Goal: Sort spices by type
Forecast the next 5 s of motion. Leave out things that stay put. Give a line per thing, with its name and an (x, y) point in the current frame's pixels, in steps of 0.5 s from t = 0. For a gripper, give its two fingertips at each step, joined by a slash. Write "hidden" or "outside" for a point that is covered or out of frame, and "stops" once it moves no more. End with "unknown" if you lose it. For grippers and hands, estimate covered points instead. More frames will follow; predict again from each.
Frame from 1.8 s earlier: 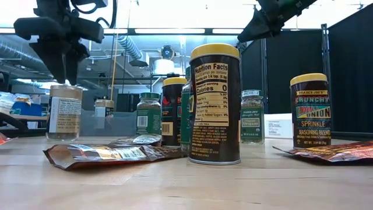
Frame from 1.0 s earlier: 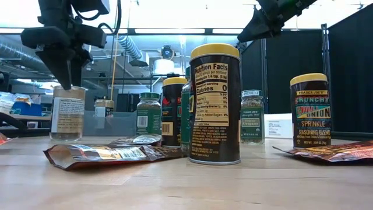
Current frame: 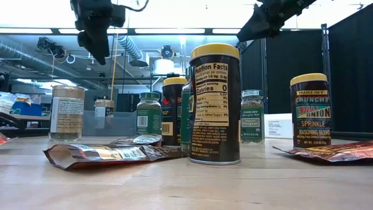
tan-lidded spice jar: (66, 113) (66, 113) (66, 113) (66, 113) (66, 113) (78, 103) (101, 82) (94, 88) (92, 99) (93, 110) (93, 114)
robot's left gripper: (105, 65)/(108, 56) (92, 75)/(81, 67) (81, 80)/(72, 73) (76, 92)/(65, 87) (75, 99)/(66, 95) (80, 94)/(75, 89) (100, 72)/(110, 69) (87, 77)/(99, 78) (88, 88)/(99, 90) (88, 100)/(99, 102) (87, 99)/(99, 101)

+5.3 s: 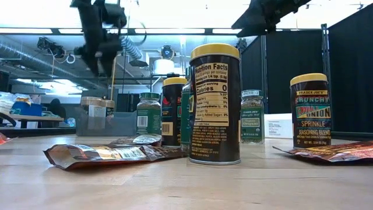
robot's left gripper: (98, 77)/(110, 77) (109, 33)/(122, 29) (105, 29)/(117, 26) (106, 29)/(117, 26) (107, 29)/(118, 25) (110, 39)/(120, 35) stops
robot's right gripper: (234, 32)/(238, 39) (211, 66)/(214, 68) (207, 98)/(210, 97) (215, 100)/(217, 101) (251, 108)/(241, 104) (233, 108)/(214, 103) (238, 124)/(216, 117) (231, 143)/(210, 135) (219, 133)/(206, 127) (190, 107)/(189, 106) (187, 111)/(182, 105)

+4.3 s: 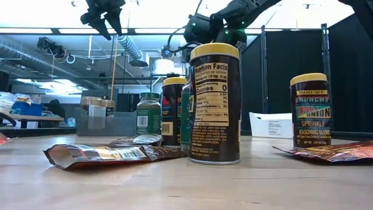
robot's right gripper: (193, 109)/(192, 109) (188, 107)/(184, 104) (184, 121)/(179, 114) (185, 132)/(180, 125) (186, 140)/(181, 133) (187, 142)/(182, 136) (187, 142)/(182, 136) (188, 144)/(184, 136) (183, 134)/(181, 127) (172, 113)/(172, 113) (184, 104)/(184, 104)

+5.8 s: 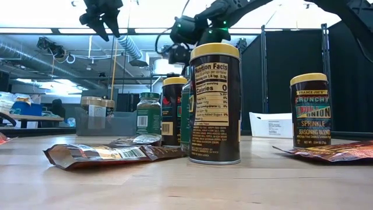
robot's right gripper: (183, 108)/(181, 106) (178, 118)/(176, 113) (180, 131)/(178, 124) (188, 139)/(187, 133) (208, 145)/(206, 140) (225, 156)/(221, 152) (220, 149)/(218, 143) (180, 100)/(189, 102) (128, 69)/(141, 74) (103, 76)/(118, 77) (119, 83)/(134, 85)

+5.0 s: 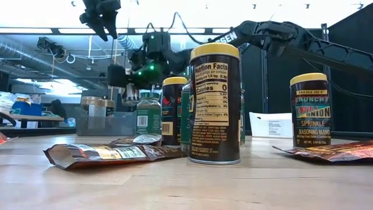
tan-lidded spice jar: (131, 89) (128, 110) (128, 115) stops
green-lidded herb jar: (149, 117) (149, 117) (149, 117) (149, 117) (149, 117) (149, 117) (149, 117) (149, 117) (149, 117) (150, 117) (159, 109)
robot's left gripper: (107, 41)/(116, 39) (107, 47)/(115, 46) (108, 51)/(117, 50) stops
robot's right gripper: (119, 83)/(134, 85) (112, 96)/(127, 98) (114, 103)/(129, 106) (113, 102)/(132, 107) (111, 75)/(128, 76) (138, 65)/(145, 74) (131, 87)/(139, 88) (145, 106)/(152, 106) (141, 109)/(149, 109) (144, 118)/(150, 118) (151, 106)/(157, 107)

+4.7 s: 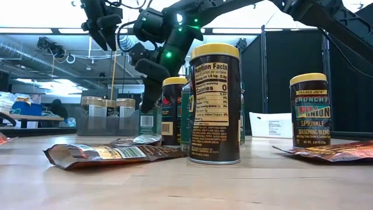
green-lidded herb jar: (151, 117) (165, 103) hidden (248, 73) (265, 96) (270, 116) (270, 118) stops
robot's left gripper: (107, 51)/(115, 51) (107, 51)/(115, 51) (107, 51)/(115, 51) (106, 51)/(115, 51) (108, 50)/(117, 50) (110, 49)/(120, 49) stops
robot's right gripper: (145, 116)/(151, 116) (158, 96)/(164, 98) (206, 68)/(210, 69) (248, 79)/(254, 79) (259, 99)/(266, 99) (264, 111)/(271, 111) (267, 115)/(275, 116) (257, 103)/(270, 105) (235, 43)/(240, 52) (218, 56)/(218, 66) (219, 80)/(221, 87)

